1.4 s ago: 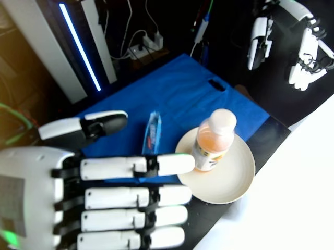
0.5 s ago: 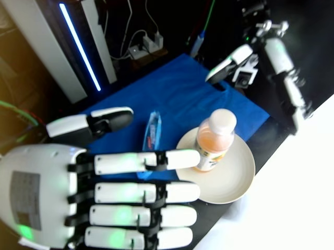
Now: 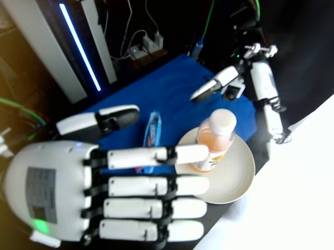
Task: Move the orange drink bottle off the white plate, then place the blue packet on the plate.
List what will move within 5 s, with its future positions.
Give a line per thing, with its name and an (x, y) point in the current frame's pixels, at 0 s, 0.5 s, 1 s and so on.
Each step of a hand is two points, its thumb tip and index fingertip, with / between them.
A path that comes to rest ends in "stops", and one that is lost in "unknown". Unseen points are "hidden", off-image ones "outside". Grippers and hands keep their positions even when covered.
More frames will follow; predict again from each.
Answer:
orange drink bottle: (213, 141) (210, 139) (207, 137) (206, 135) (222, 103) (221, 77) (208, 70) (200, 74) (197, 77) (195, 78) (194, 80)
left robot hand: (138, 113)/(208, 152) (140, 111)/(211, 147) (141, 109)/(213, 142) (142, 108)/(214, 142) (143, 105)/(216, 133) (144, 98)/(216, 124) (142, 94)/(216, 120) (141, 93)/(214, 118) stops
right robot hand: (192, 99)/(269, 155) (189, 111)/(246, 160) (186, 122)/(224, 164) (182, 124)/(206, 158) (198, 96)/(223, 127) (198, 69)/(222, 99) (189, 61)/(208, 90) (182, 65)/(200, 92) (180, 67)/(198, 95) (179, 68)/(200, 99) (178, 69)/(202, 102)

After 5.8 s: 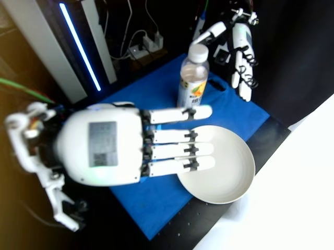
blue packet: (150, 146) (150, 146) (150, 146) (150, 146) (145, 147) (154, 141) (183, 135) (222, 131) (216, 147) (210, 153) (209, 155)
left robot hand: (134, 108)/(211, 111) (130, 114)/(195, 121) (135, 120)/(180, 124) (139, 126)/(166, 127) (139, 128)/(157, 128) (147, 120)/(165, 120) (176, 114)/(197, 115) (215, 113)/(240, 117) (210, 133)/(233, 137) (204, 140)/(223, 144) (204, 142)/(223, 146)
right robot hand: (192, 45)/(234, 86) (191, 45)/(239, 89) (190, 42)/(238, 86) (188, 38)/(238, 82) (189, 37)/(243, 79) (193, 35)/(248, 76) (195, 34)/(249, 74) (194, 34)/(248, 74) (194, 36)/(246, 72) stops

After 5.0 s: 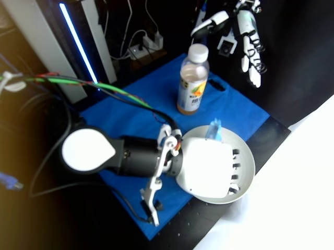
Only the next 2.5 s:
left robot hand: (204, 142)/(223, 146) (195, 125)/(250, 135) (183, 87)/(268, 89) (163, 51)/(242, 38) (128, 18)/(192, 0) (89, 0)/(151, 0)
right robot hand: (192, 35)/(244, 71) (192, 36)/(245, 71) (193, 34)/(248, 67) (195, 23)/(263, 54) (200, 4)/(290, 37) (209, 0)/(290, 4)

